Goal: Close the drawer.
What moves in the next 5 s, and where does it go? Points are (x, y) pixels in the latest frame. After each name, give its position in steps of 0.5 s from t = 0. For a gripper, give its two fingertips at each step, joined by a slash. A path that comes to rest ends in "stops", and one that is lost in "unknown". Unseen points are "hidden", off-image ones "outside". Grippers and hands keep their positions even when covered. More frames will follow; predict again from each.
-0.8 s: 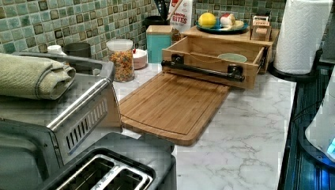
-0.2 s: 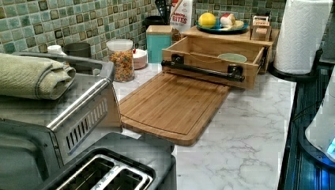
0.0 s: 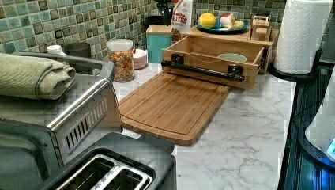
black robot gripper: (167, 25)/(169, 23) (169, 32)/(170, 30) (166, 43)/(169, 41) (160, 53)/(162, 52) (169, 69)/(171, 68) (173, 80)/(175, 78) (178, 89)/(181, 88) (187, 92)/(190, 91) (192, 86)/(194, 84) (192, 79)/(194, 77) (194, 78)/(196, 76)

